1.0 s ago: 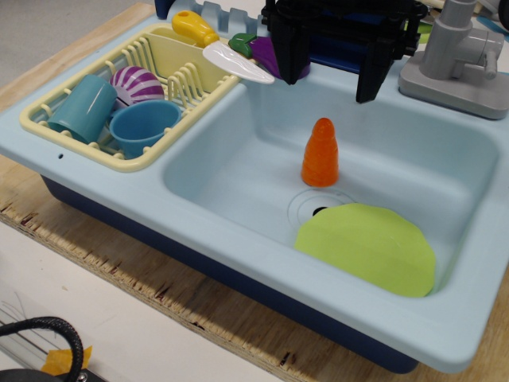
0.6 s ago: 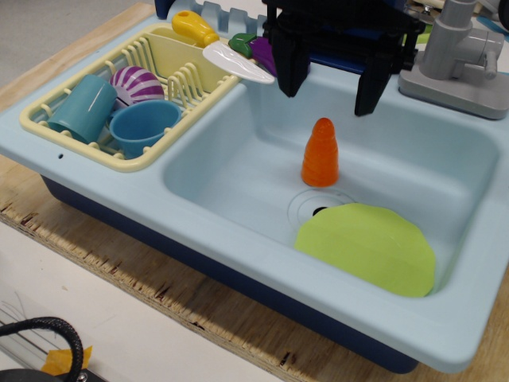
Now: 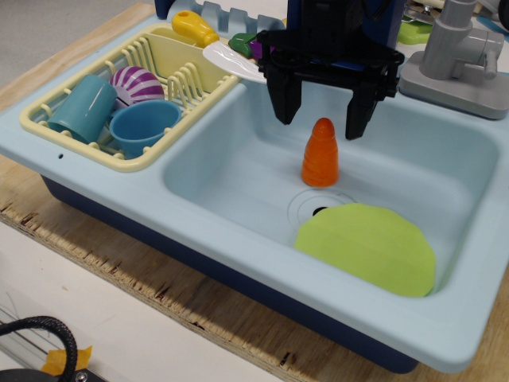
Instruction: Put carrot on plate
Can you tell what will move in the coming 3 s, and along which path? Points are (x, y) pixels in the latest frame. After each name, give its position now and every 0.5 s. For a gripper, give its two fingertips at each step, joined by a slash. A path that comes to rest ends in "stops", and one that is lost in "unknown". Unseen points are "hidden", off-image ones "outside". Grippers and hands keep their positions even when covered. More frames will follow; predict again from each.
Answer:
orange toy carrot: (321, 156) (321, 156) (316, 159) (339, 164) (392, 213) (375, 220) (367, 245)
black robot gripper: (286, 123)/(352, 138) (286, 146)/(345, 160) (287, 162)/(332, 171) (312, 174)/(356, 183) (361, 225)/(417, 238) (344, 233)/(400, 243) (324, 239)/(407, 251)

